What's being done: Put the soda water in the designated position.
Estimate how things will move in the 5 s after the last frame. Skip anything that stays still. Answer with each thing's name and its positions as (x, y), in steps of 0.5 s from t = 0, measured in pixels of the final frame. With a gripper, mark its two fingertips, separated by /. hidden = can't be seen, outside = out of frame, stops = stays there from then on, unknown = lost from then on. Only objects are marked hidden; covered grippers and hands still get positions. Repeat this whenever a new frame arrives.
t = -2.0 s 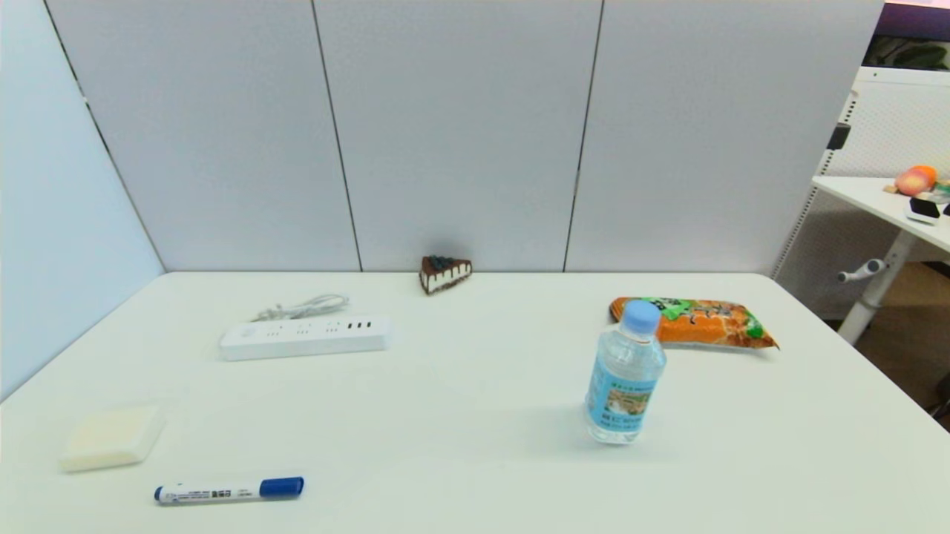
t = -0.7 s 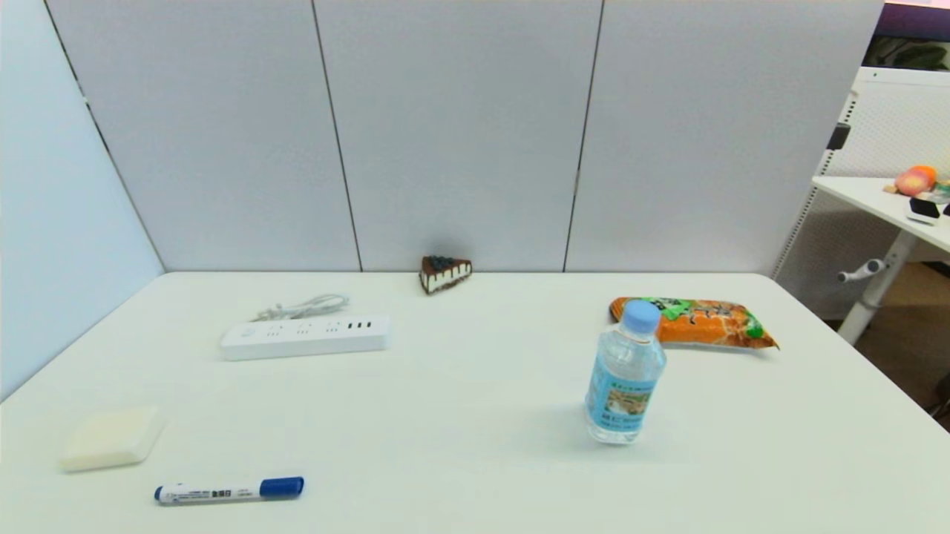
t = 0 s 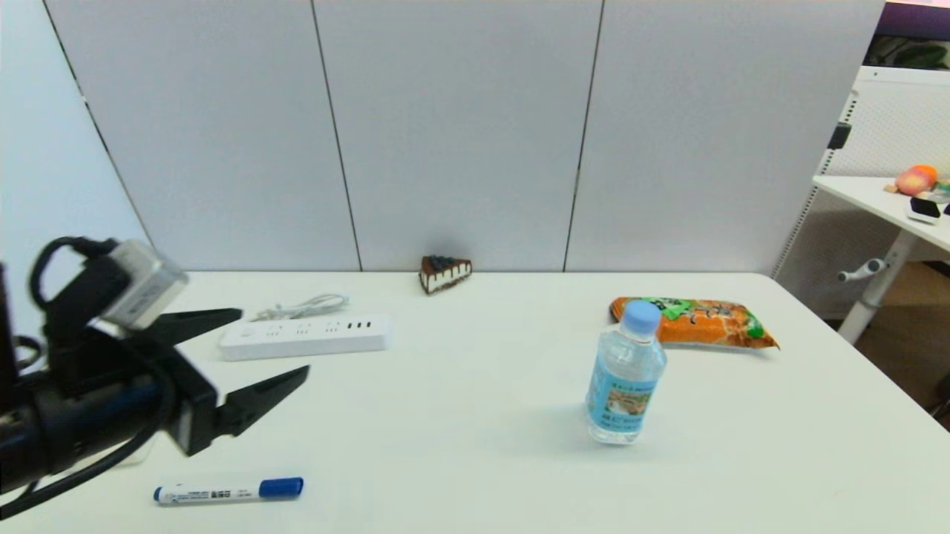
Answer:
robot's left gripper: (240, 318)/(304, 374) (488, 288)/(541, 355) (589, 314)/(646, 395) (616, 324)/(676, 406) (632, 323)/(693, 401) (639, 313)/(700, 387) (643, 298)/(707, 366) (642, 300)/(704, 367) (639, 306)/(702, 372) stops

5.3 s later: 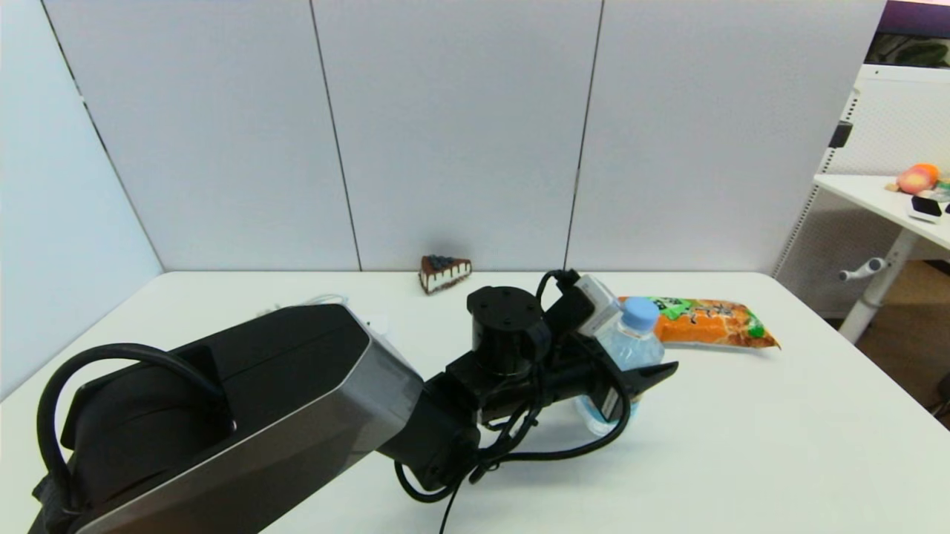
clear soda water bottle with blue cap and label: (620, 369) (606, 342) (578, 310) (477, 275) (429, 277) (419, 283) stops
robot's left gripper: (648, 324)/(684, 362) (650, 324)/(683, 358) (606, 270)/(639, 299) (490, 234)/(516, 251) (438, 237)/(462, 252) (434, 246)/(457, 259) (435, 248)/(459, 261) (432, 246)/(463, 264) (423, 239)/(463, 262) (367, 245)/(418, 279) (196, 296)/(263, 356)

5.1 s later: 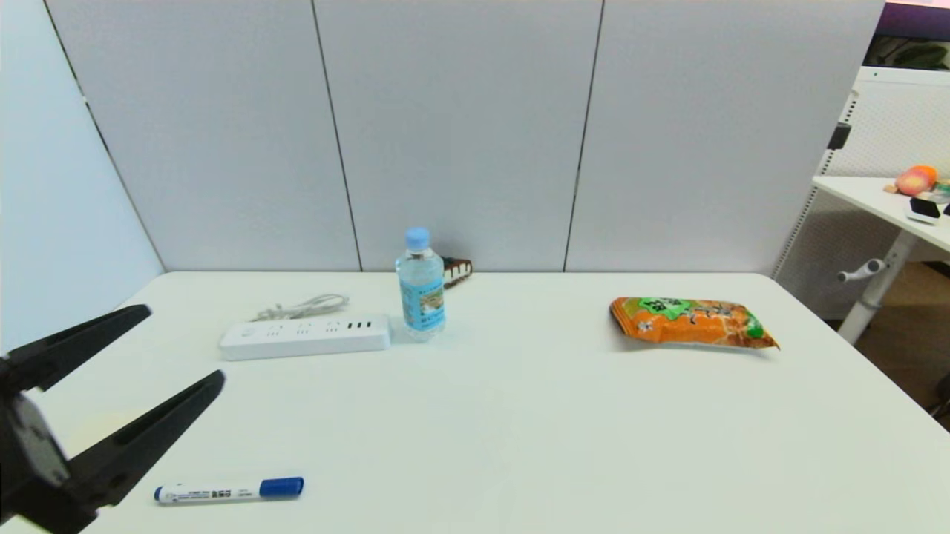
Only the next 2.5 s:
robot's left gripper: (164, 309)/(234, 373) outside/(84, 477) outside/(76, 523) outside stops

